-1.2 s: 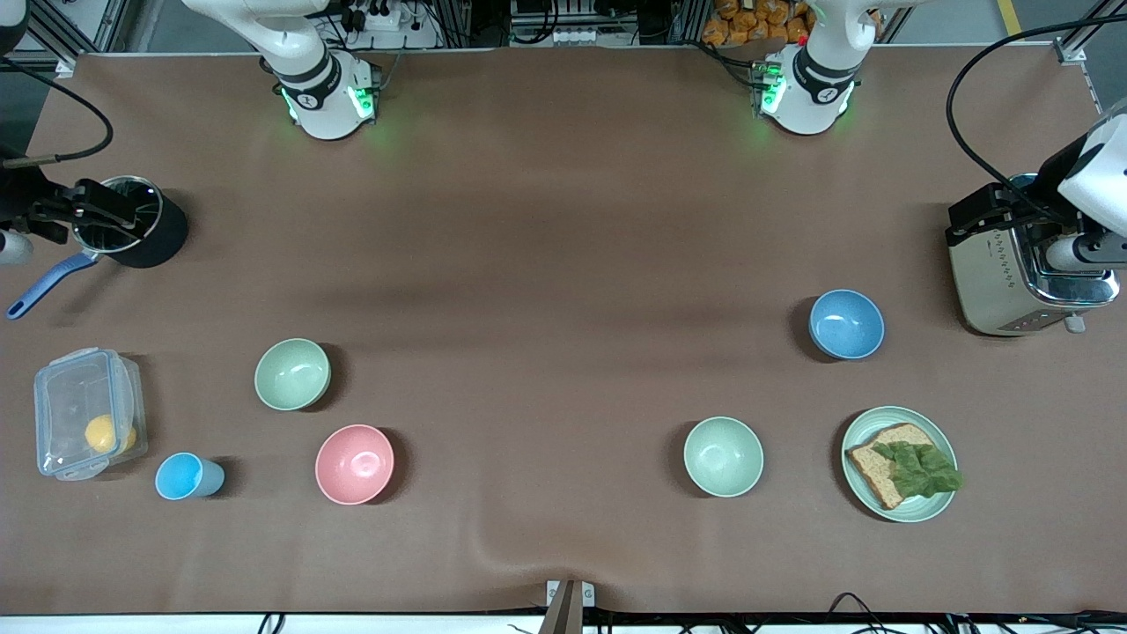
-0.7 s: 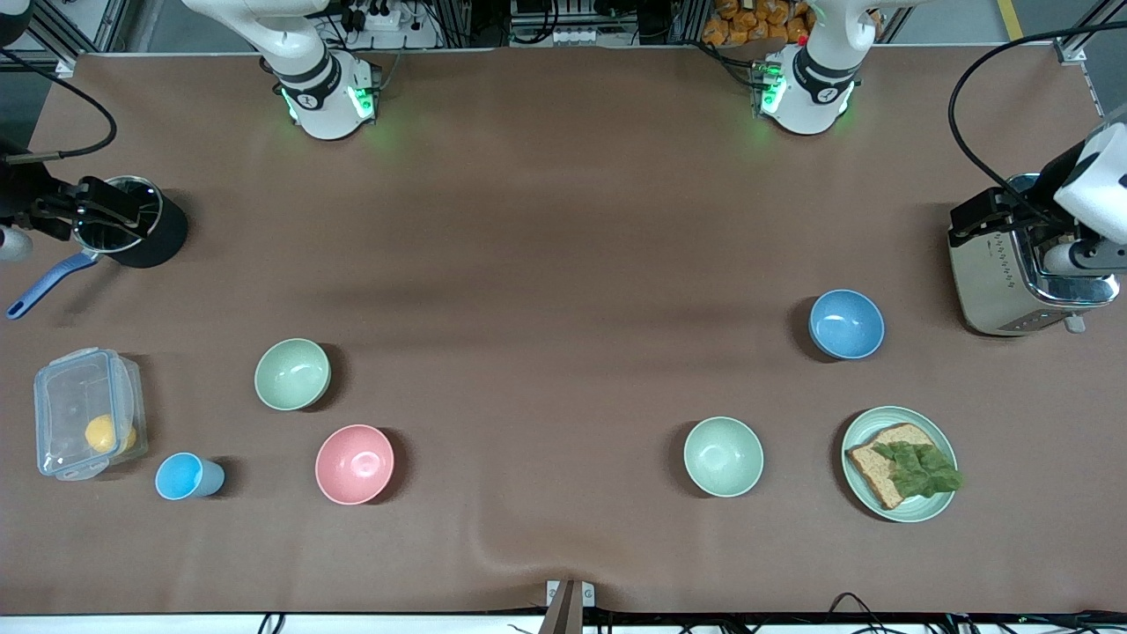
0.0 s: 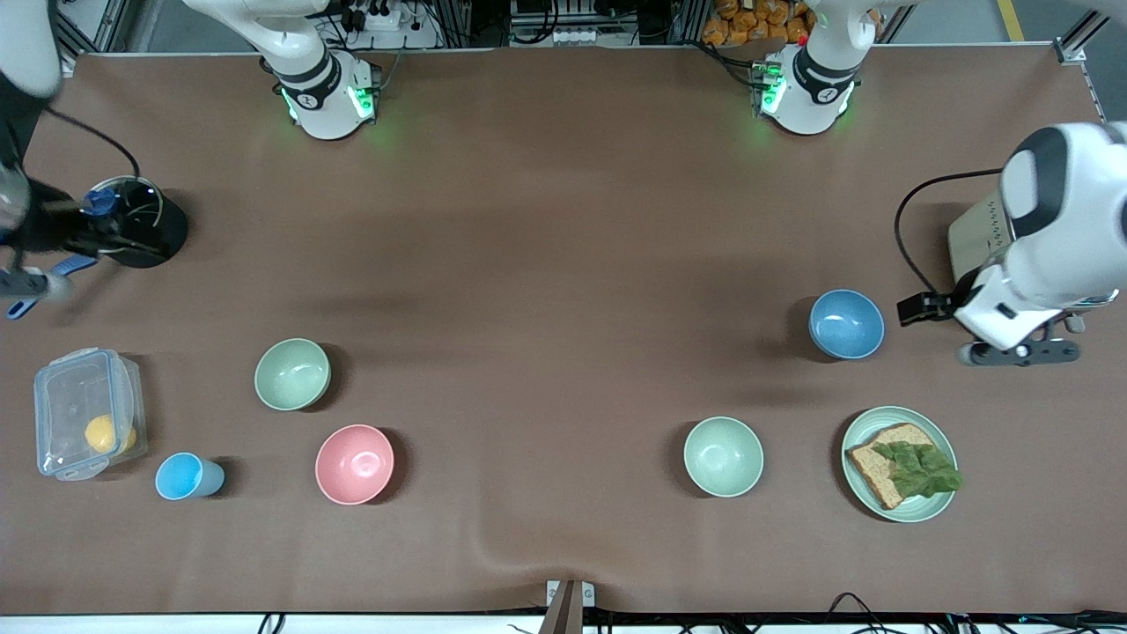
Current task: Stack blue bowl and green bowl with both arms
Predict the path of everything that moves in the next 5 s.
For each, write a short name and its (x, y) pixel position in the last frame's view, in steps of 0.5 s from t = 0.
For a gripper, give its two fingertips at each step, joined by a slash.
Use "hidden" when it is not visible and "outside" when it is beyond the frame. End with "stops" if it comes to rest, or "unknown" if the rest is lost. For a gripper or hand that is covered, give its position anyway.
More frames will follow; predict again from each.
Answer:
green bowl: (292, 375) (292, 375) (292, 375) (292, 375) (292, 375) (323, 368) (357, 360) (444, 354) (532, 350) (578, 347) (576, 349)
blue bowl: (847, 324) (847, 324) (847, 324) (847, 324) (847, 324) (837, 329) (825, 335) (801, 334) (762, 327) (720, 320) (683, 319)
robot's left gripper: (905, 323)/(964, 321) (878, 327)/(931, 326) (861, 328)/(906, 328) (861, 328)/(894, 327) (864, 327)/(885, 326) (873, 330)/(875, 330) (860, 341)/(862, 341) (839, 339)/(841, 339) (790, 330)/(793, 330) (762, 322)/(765, 323) (718, 319)/(720, 319)
robot's right gripper: (103, 254)/(167, 254) (180, 316)/(233, 317) (225, 341)/(272, 343) (252, 360)/(292, 366) (261, 367)/(282, 371) (271, 368)/(273, 369) (310, 358)/(313, 359) (421, 341)/(424, 342) (530, 338)/(533, 340) (551, 334)/(560, 340) (514, 330)/(544, 359)

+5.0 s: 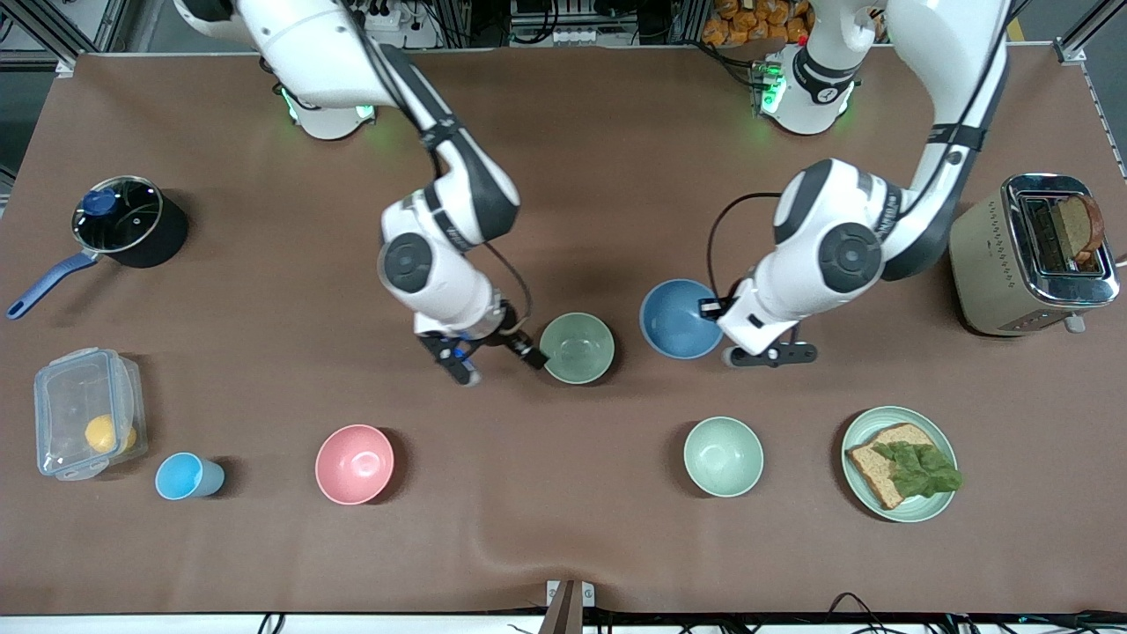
blue bowl: (681, 319) (649, 324) (624, 329) (593, 336) (583, 337) (581, 341) stops
robot's left gripper: (715, 319)/(718, 319) (682, 325)/(685, 325) (657, 328)/(660, 327) (624, 335)/(626, 334) (616, 336)/(619, 336) (614, 339)/(616, 339) (606, 344)/(617, 344) (588, 352)/(633, 349) (684, 347)/(741, 340) (839, 311)/(906, 304) (882, 277)/(955, 270)
robot's right gripper: (511, 330)/(541, 360) (495, 336)/(512, 377) (515, 337)/(528, 379) (519, 339)/(530, 381) (515, 343)/(524, 386) (522, 349)/(530, 392) (523, 350)/(530, 394) (522, 352)/(529, 396) (521, 358)/(528, 402) (466, 363)/(490, 403) (345, 359)/(382, 390)

